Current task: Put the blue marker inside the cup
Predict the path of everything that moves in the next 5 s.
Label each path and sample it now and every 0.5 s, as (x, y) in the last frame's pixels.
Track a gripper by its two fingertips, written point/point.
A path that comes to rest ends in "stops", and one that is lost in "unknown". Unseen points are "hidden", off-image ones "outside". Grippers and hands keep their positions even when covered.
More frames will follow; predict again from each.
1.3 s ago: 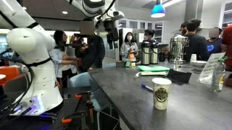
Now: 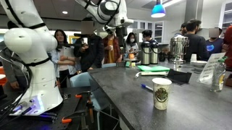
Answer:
blue marker: (149, 89) (149, 89) (149, 89) (149, 89) (149, 89) (149, 89) (149, 88) (146, 70) (146, 61) (150, 62) (149, 64)
gripper: (123, 53)/(124, 53) (135, 66)/(139, 64) (135, 73)/(141, 71) (139, 81)/(146, 78) (139, 86)/(146, 82) (141, 88)/(145, 86) (144, 87)/(146, 86) (142, 70)/(144, 69) (140, 60)/(142, 60) (143, 60)/(146, 59) (143, 61)/(146, 60)

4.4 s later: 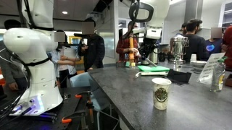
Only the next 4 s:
blue marker: (150, 62) (149, 63) (149, 65) (152, 67) (156, 72) (158, 81) (159, 90) stops
gripper: (144, 60)/(146, 59) (143, 61)/(146, 60) (143, 61)/(147, 59) (148, 62)/(152, 61) (152, 67)/(155, 66) (154, 71)/(161, 69) (148, 71)/(162, 65) (140, 68)/(153, 64) (138, 60)/(147, 57)

